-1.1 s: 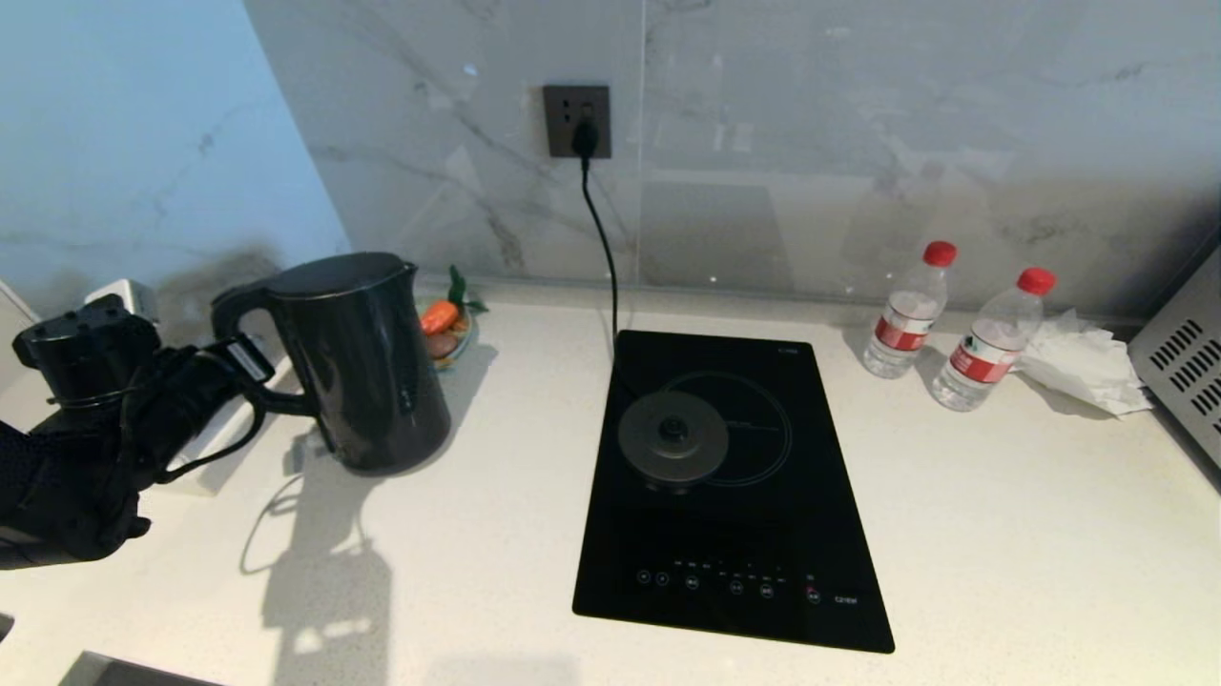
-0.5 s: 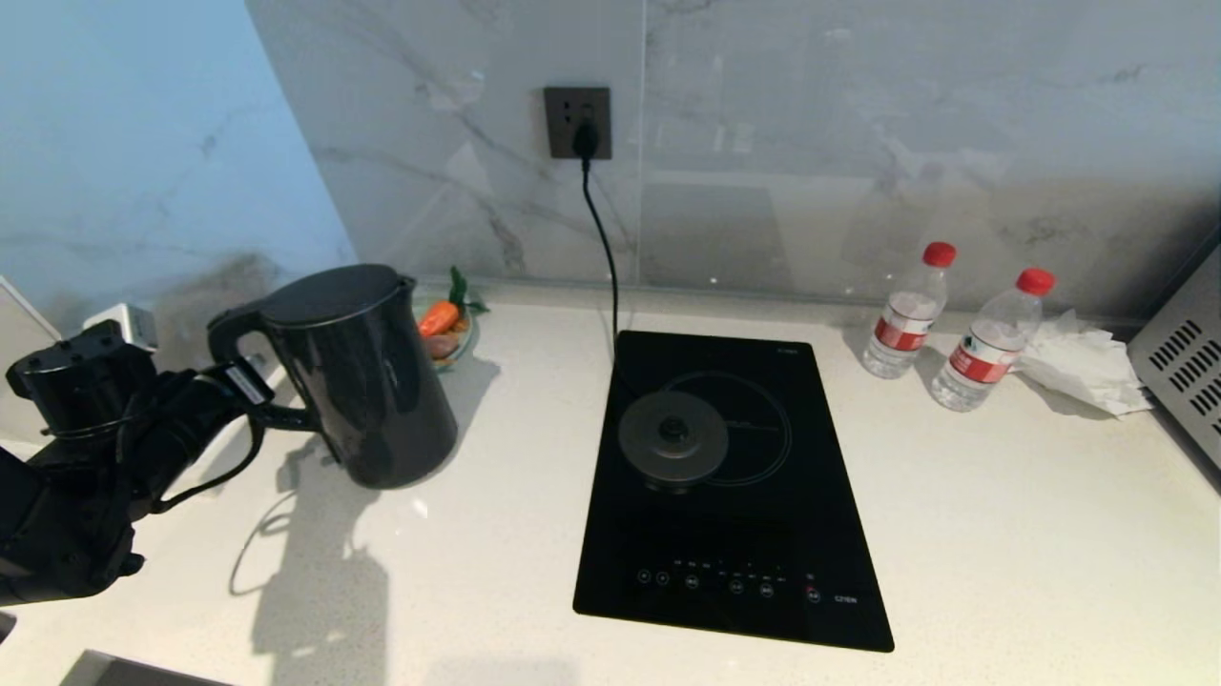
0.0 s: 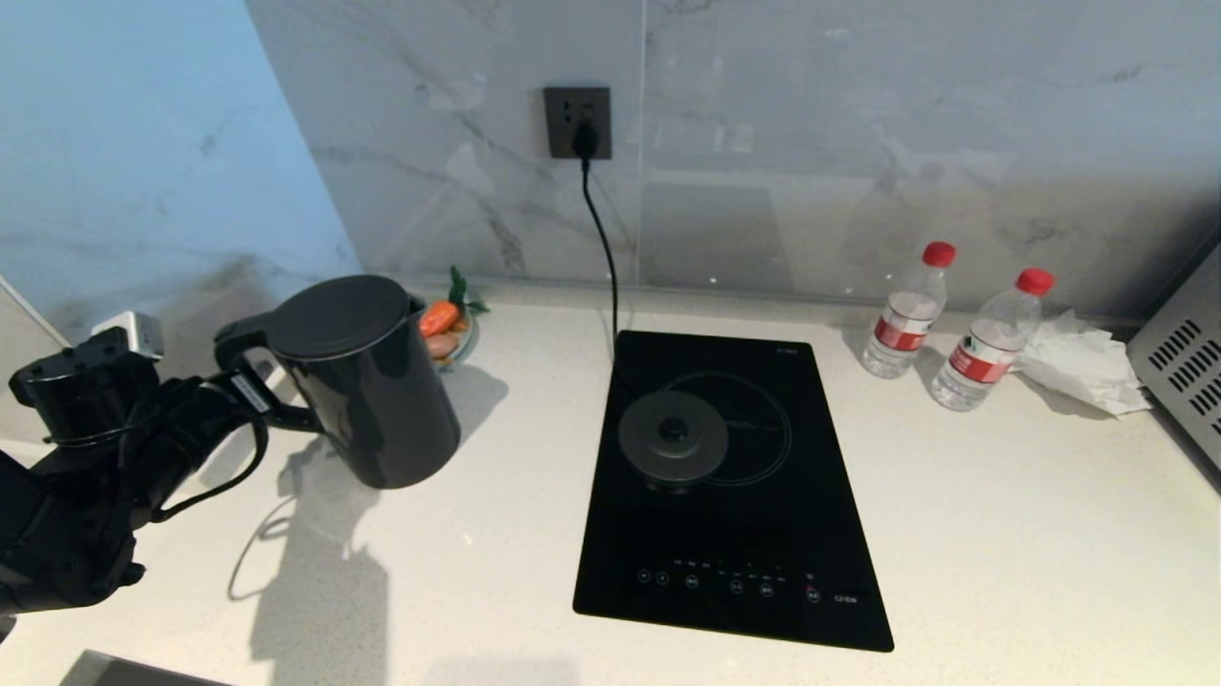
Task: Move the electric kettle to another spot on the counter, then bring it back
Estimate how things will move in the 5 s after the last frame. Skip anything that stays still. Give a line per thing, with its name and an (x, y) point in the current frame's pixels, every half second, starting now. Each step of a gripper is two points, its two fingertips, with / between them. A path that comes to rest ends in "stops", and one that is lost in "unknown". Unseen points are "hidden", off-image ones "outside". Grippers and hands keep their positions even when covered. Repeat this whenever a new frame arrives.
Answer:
robot's left gripper: (249, 367)/(268, 358) (237, 368)/(279, 348) (218, 396)/(284, 365) (180, 422)/(257, 386) (175, 446)/(256, 407) (199, 444)/(253, 420) (231, 419)/(233, 419) (316, 424)/(318, 425) (157, 483)/(160, 483) outside outside

